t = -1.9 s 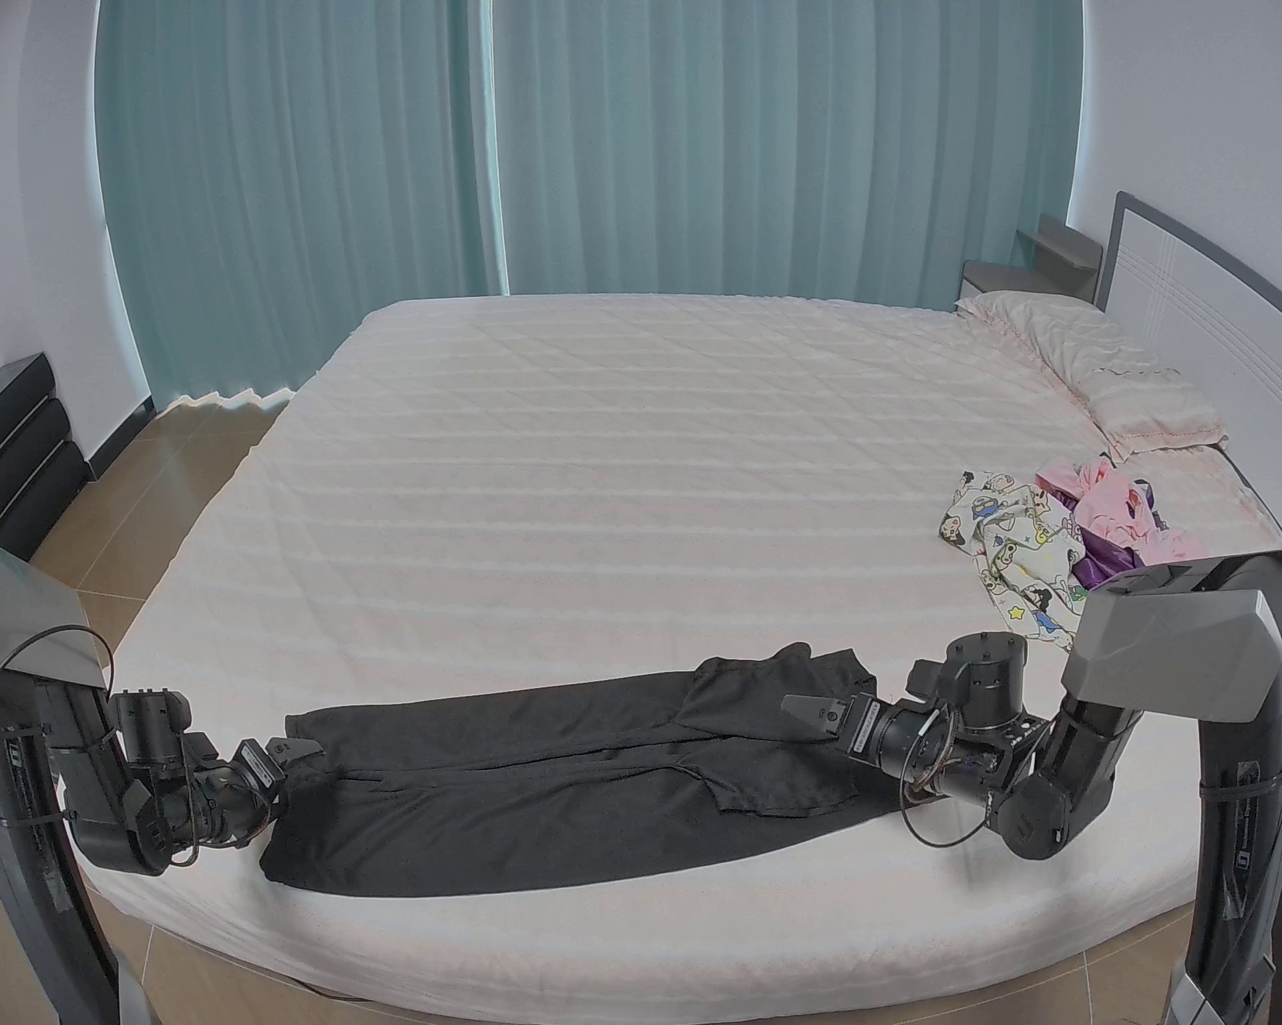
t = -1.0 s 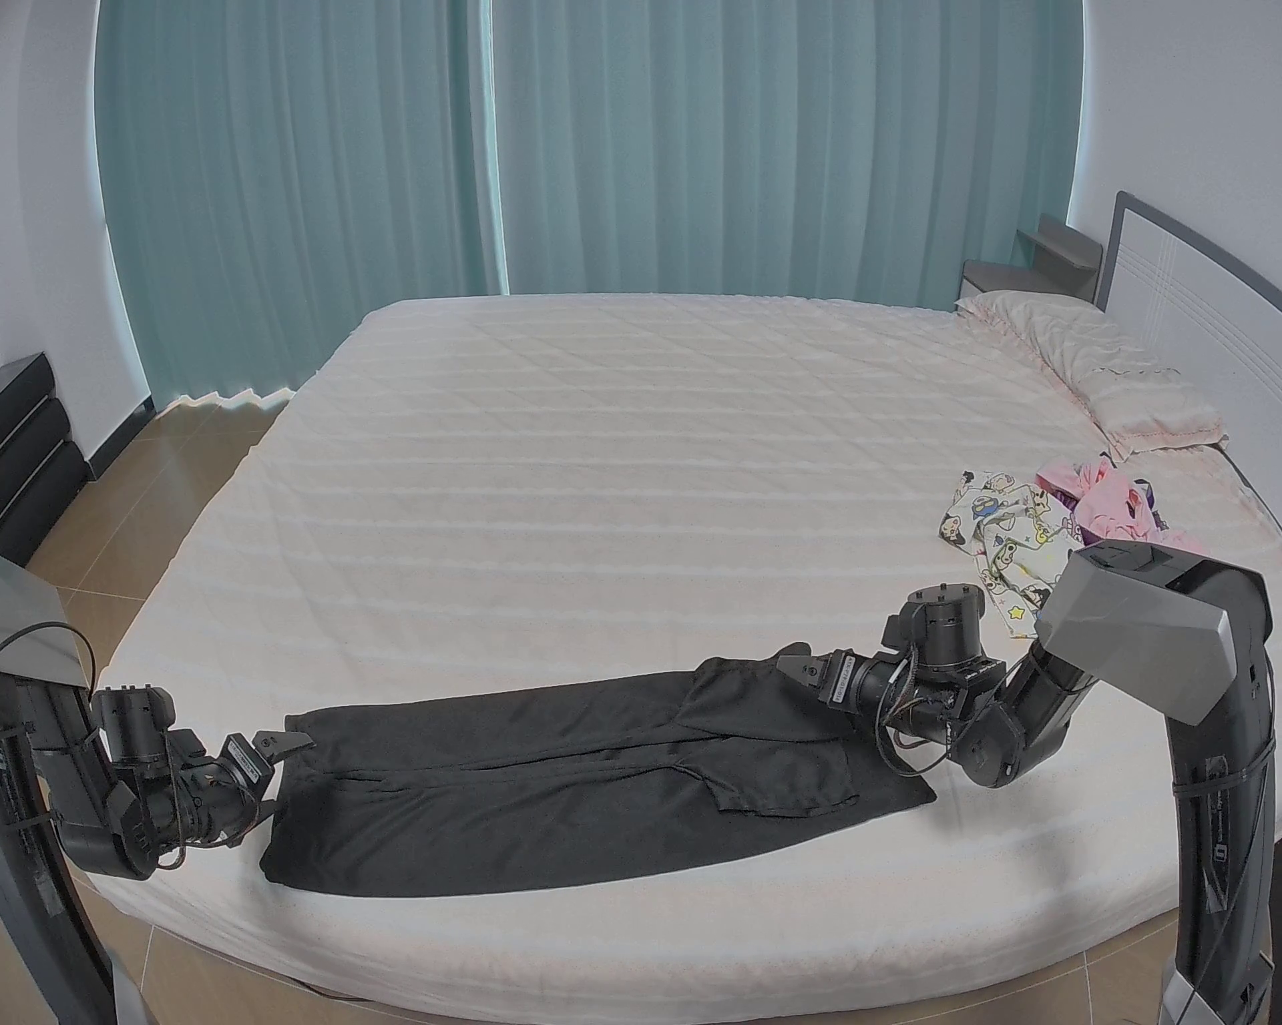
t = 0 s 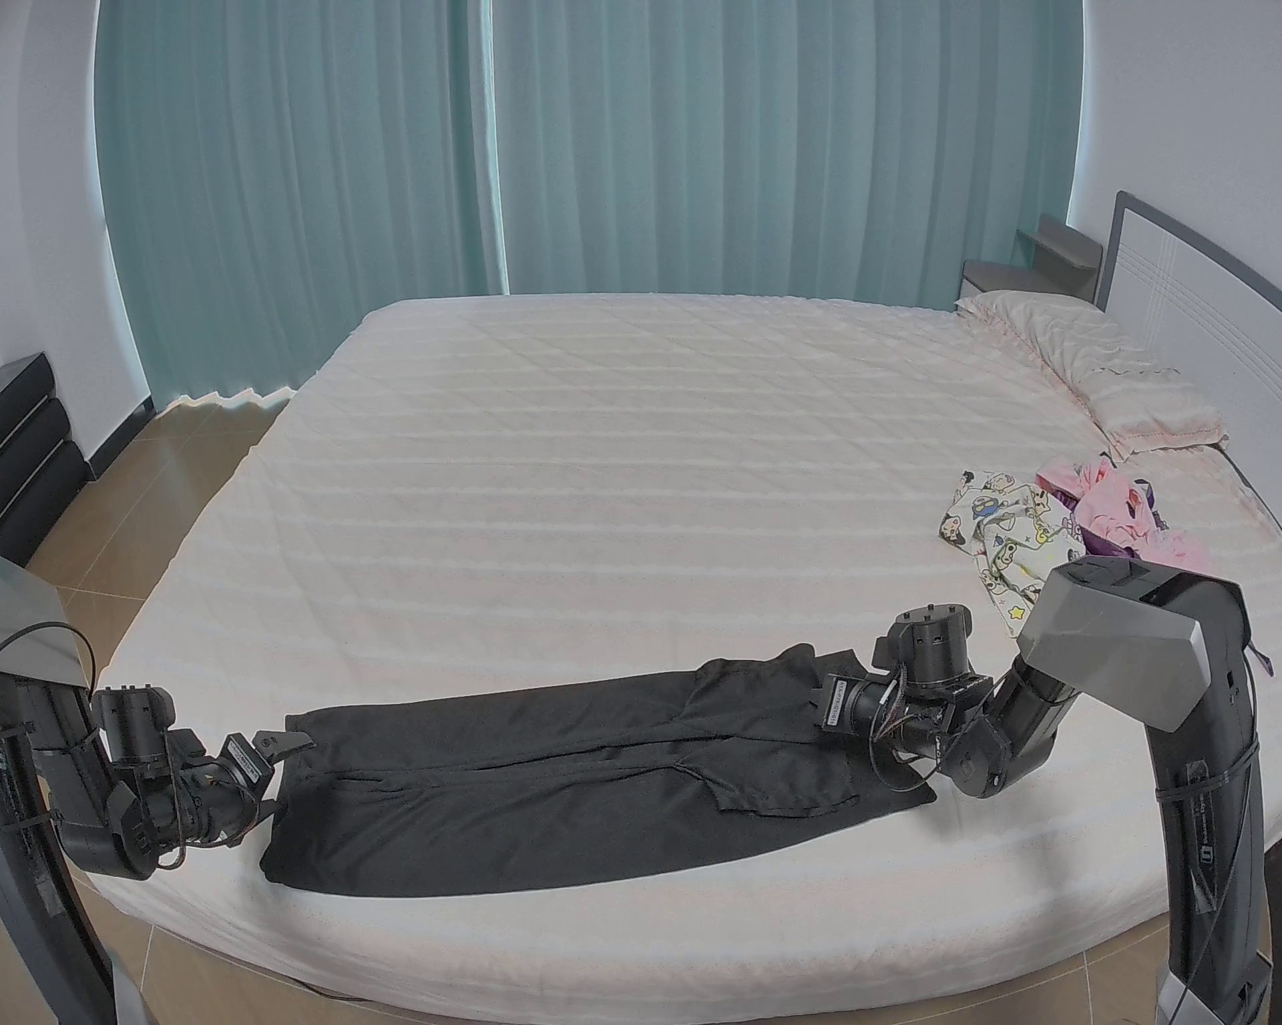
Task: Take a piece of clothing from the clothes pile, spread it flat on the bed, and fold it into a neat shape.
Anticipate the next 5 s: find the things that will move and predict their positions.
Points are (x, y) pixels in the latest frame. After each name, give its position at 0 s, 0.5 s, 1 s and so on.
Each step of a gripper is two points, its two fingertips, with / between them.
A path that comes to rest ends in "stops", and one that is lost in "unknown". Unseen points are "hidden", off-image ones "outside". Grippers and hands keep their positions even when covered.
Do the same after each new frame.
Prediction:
black T-shirt: (589, 777) (589, 777) (589, 777) (589, 777) (589, 777) (589, 777) (589, 772) (589, 747) (589, 723) stops
robot's right gripper: (817, 691)/(821, 692) (794, 681)/(850, 689) (745, 616)/(820, 628) (675, 649)/(754, 647) (680, 668)/(733, 662) (698, 659)/(702, 659) (676, 660)/(707, 656) (677, 653)/(759, 666) (754, 696)/(824, 741) (735, 699)/(801, 749) (719, 696)/(786, 744)

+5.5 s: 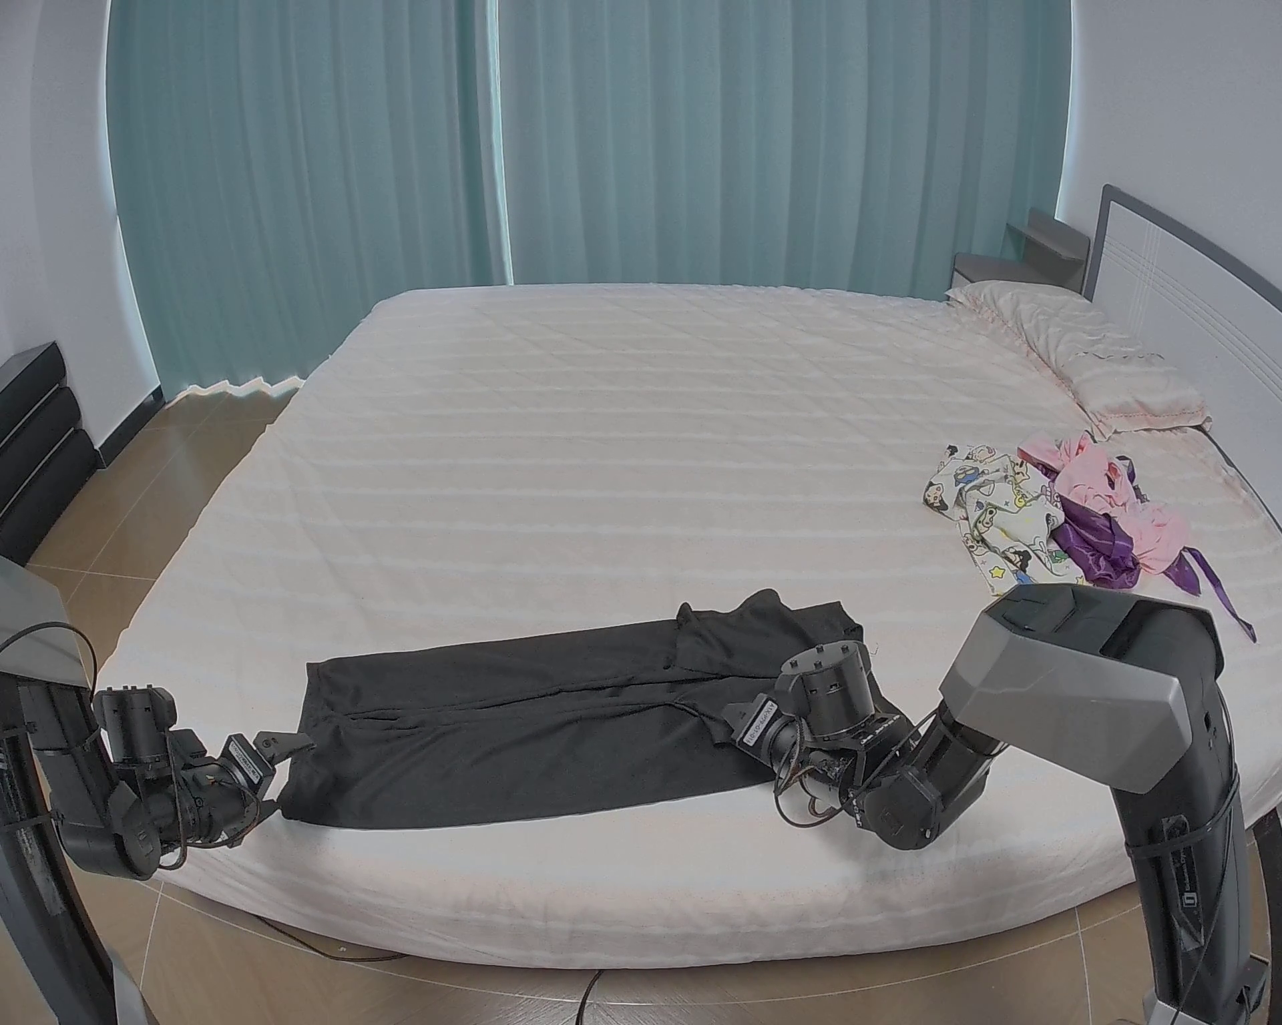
black T-shirt: (589, 719) (589, 719) (589, 719) (589, 719) (589, 719) (589, 719) (589, 719) (589, 730) (589, 760) (589, 789) (589, 807)
robot's left gripper: (276, 804)/(309, 743) (276, 804)/(309, 743) (276, 804)/(309, 743) (276, 804)/(309, 743) (276, 804)/(309, 743) (276, 804)/(309, 743) (276, 804)/(309, 743) (276, 804)/(310, 743) (265, 784)/(294, 718) (257, 773)/(289, 710) (240, 794)/(299, 763)
robot's right gripper: (734, 709)/(779, 738) (767, 726)/(771, 729) (784, 731)/(787, 733) (783, 728)/(787, 730) (749, 715)/(824, 755) (783, 681)/(851, 719) (819, 713)/(829, 718) (822, 714)/(853, 730) (828, 657)/(887, 708) (842, 660)/(899, 712) (835, 667)/(893, 718)

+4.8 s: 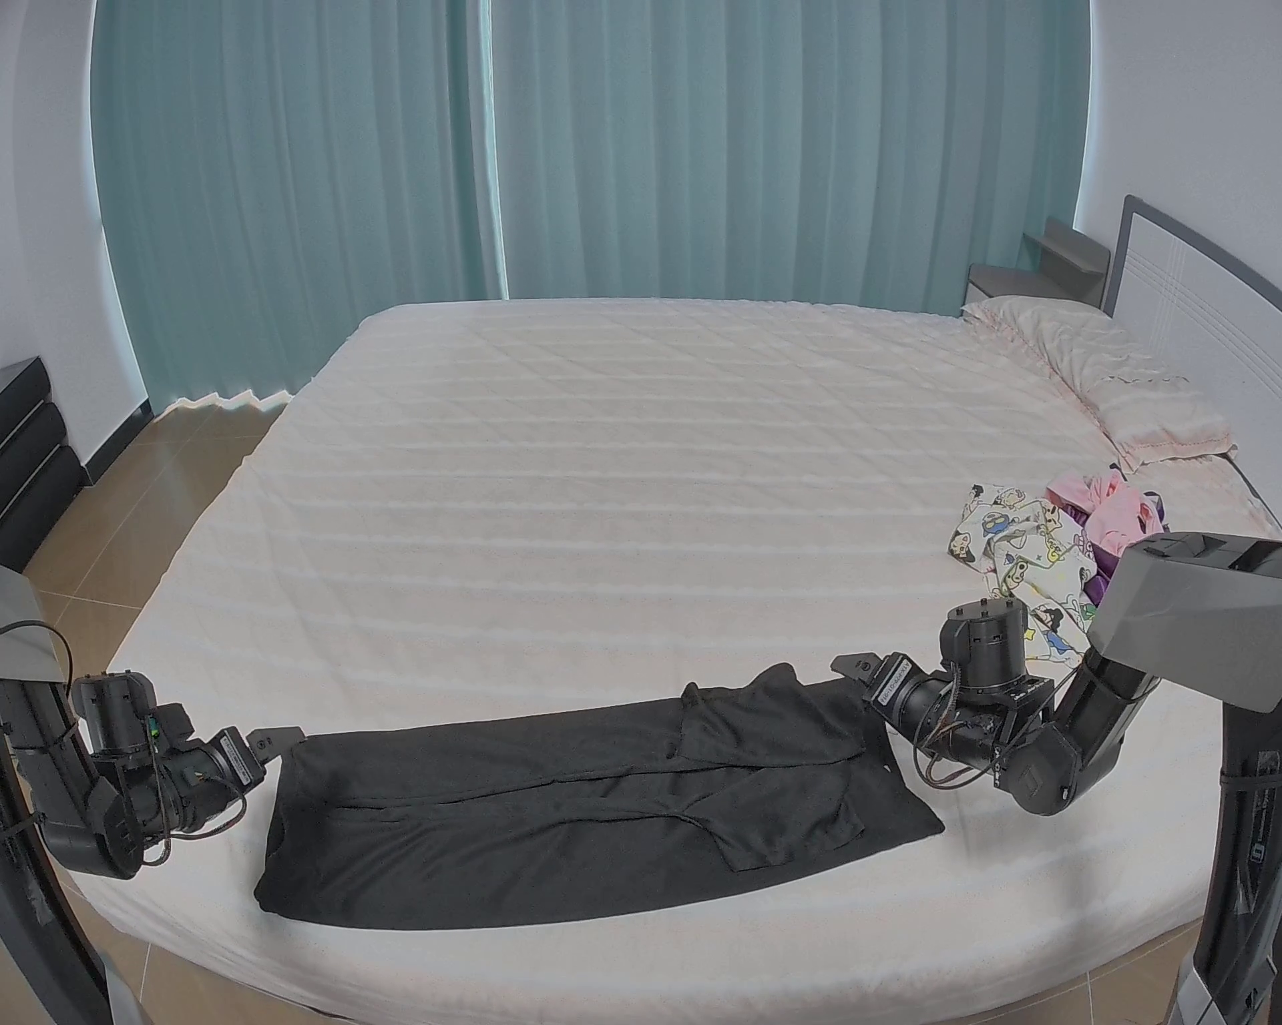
robot's left gripper: (250, 774)/(300, 735) (245, 798)/(307, 773) (268, 810)/(330, 796) (282, 809)/(345, 799) (312, 805)/(317, 804) (291, 809)/(296, 808) (260, 823)/(320, 813) (246, 795)/(299, 768) (274, 797)/(333, 776) (312, 798)/(319, 796) (293, 793)/(299, 791)
robot's right gripper: (839, 662)/(896, 713) (833, 674)/(891, 724) (827, 678)/(885, 727) stops

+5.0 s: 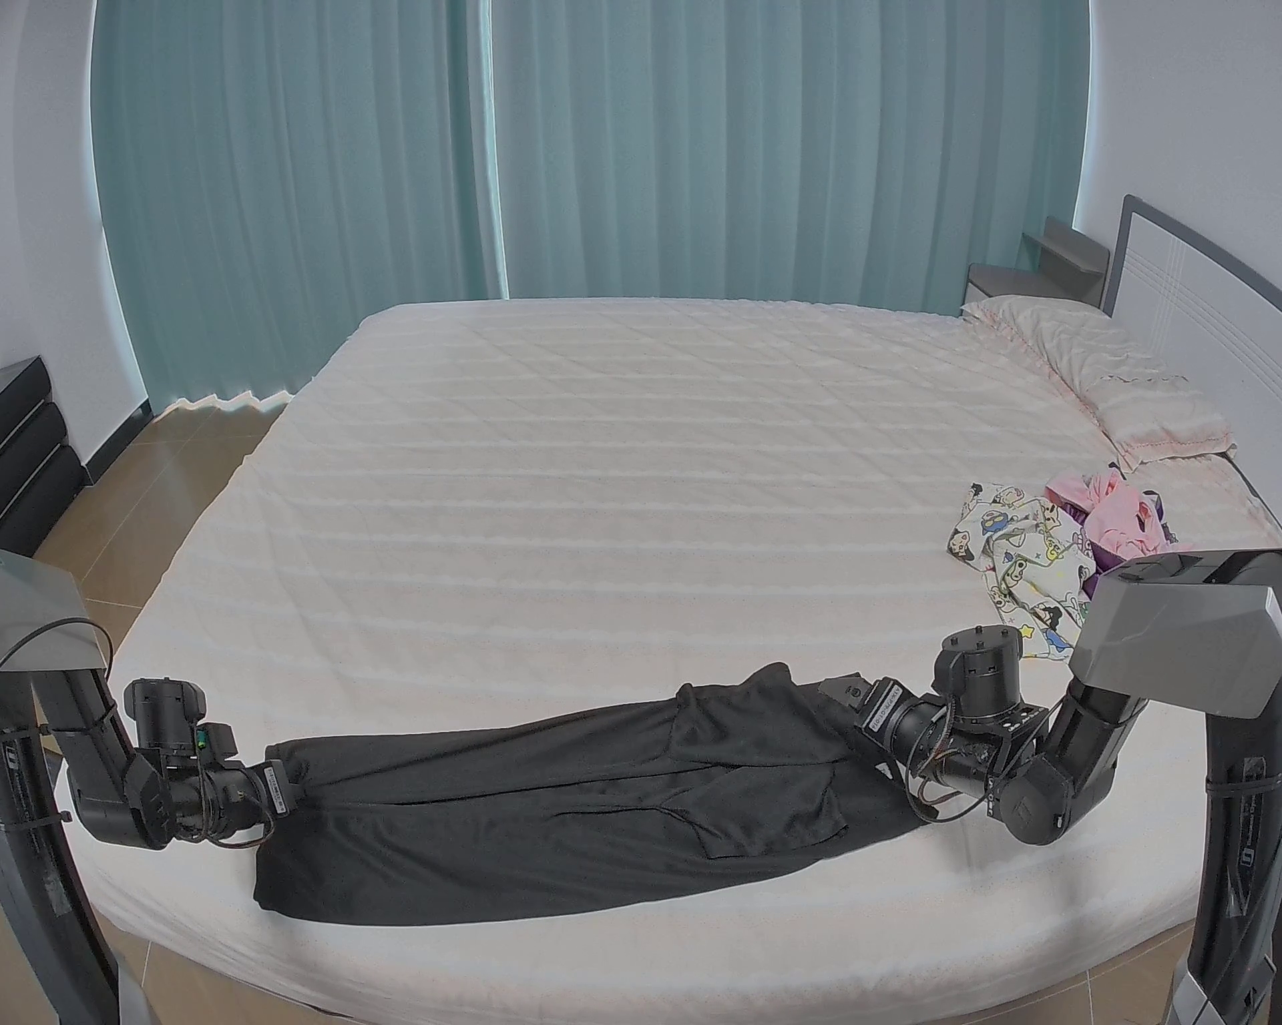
black T-shirt: (585, 805) (567, 807) (515, 804) (503, 803) (524, 802) (550, 801) (513, 799) (458, 797) (419, 804) stops
robot's left gripper: (293, 793)/(299, 791) (257, 785)/(263, 782) (189, 744)/(193, 740) (214, 718)/(219, 714) (314, 729)/(321, 724) (387, 727)/(395, 722) (425, 730)/(433, 725) (477, 736)/(485, 732) (491, 738)/(499, 733) (455, 754)/(540, 697) (414, 766)/(483, 693)

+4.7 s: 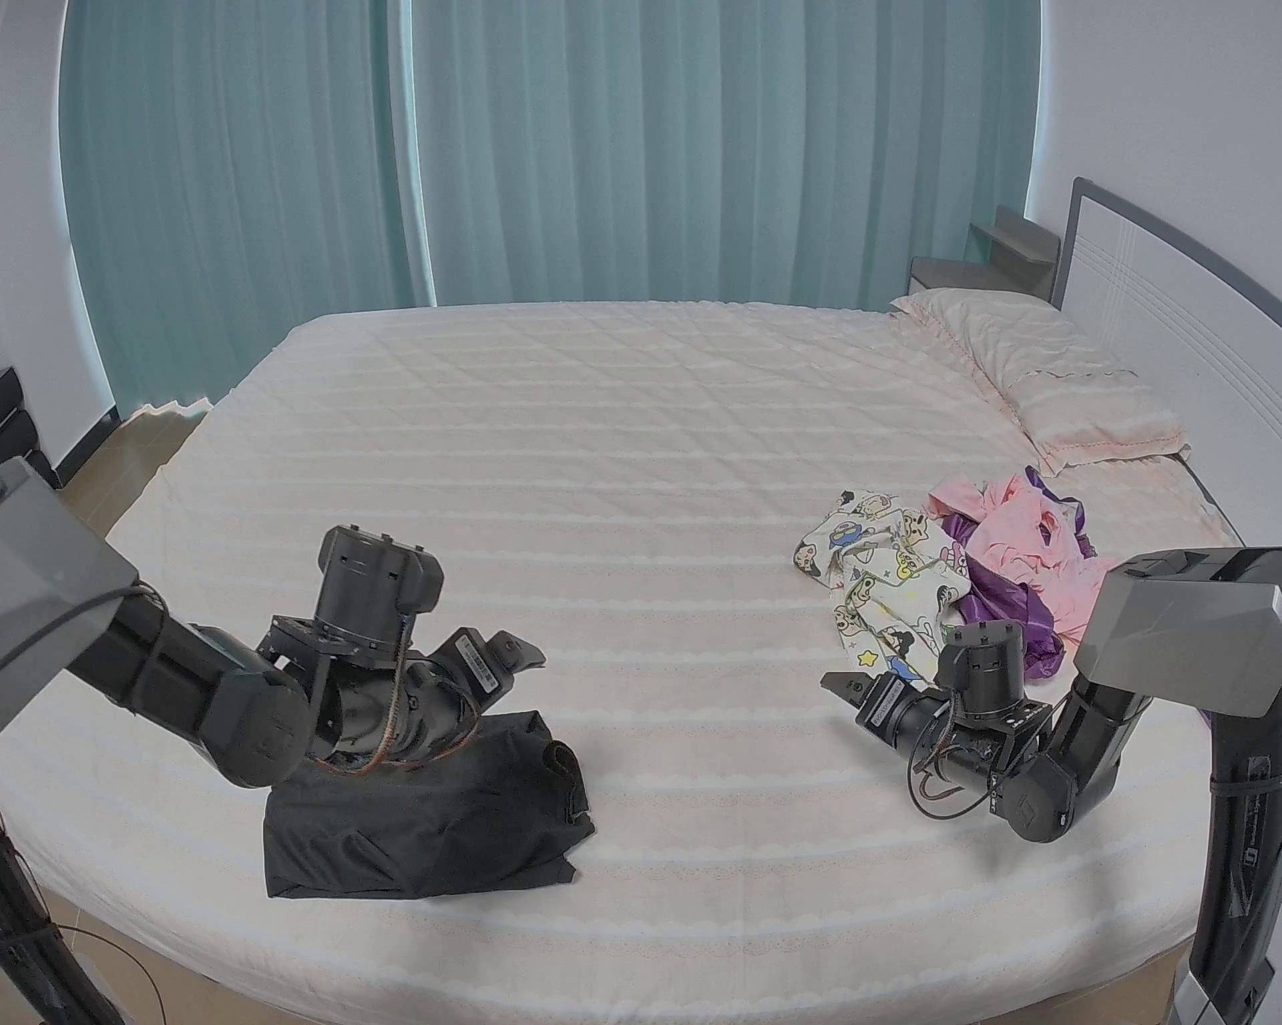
black T-shirt: (421, 807) (426, 795) (434, 776) (484, 778) (538, 793) (593, 811) (593, 822) stops
robot's left gripper: (454, 728)/(533, 660) (395, 806)/(456, 728) (380, 818)/(429, 733) (340, 789)/(373, 699) (338, 792)/(371, 703) (341, 797)/(372, 707) (342, 802)/(374, 712) (344, 806)/(376, 717) stops
robot's right gripper: (829, 678)/(887, 724) (825, 684)/(884, 730) (819, 690)/(879, 734) (780, 676)/(846, 715) (692, 723)/(769, 721) (682, 740)/(760, 731) (697, 738)/(774, 727) (710, 748)/(755, 739) (746, 689)/(750, 688) (727, 689)/(764, 686) (692, 716)/(764, 698)

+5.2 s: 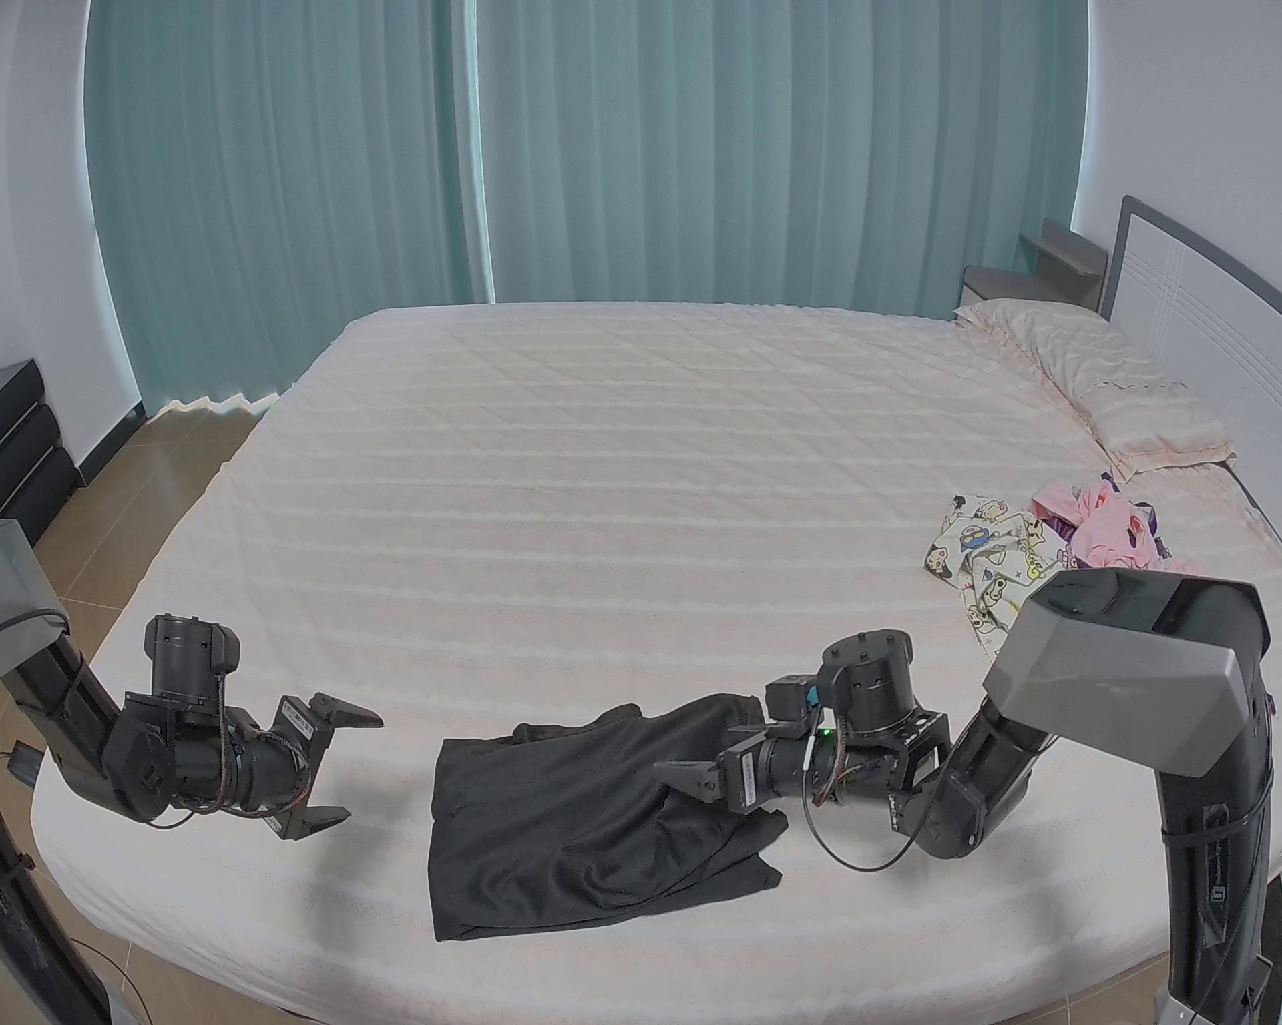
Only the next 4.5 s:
black T-shirt: (597, 821) (597, 821) (599, 821) (609, 822) (617, 825) (617, 825) (617, 825) (617, 825) (623, 821) (631, 815)
robot's right gripper: (660, 764)/(733, 733) (673, 800)/(713, 777) (754, 820)/(758, 817) (801, 868)/(805, 866) (777, 879)/(844, 836) (708, 739)/(780, 733) (686, 702)/(759, 706) (697, 709)/(762, 711) (746, 676)/(750, 676) (752, 670)/(756, 670)

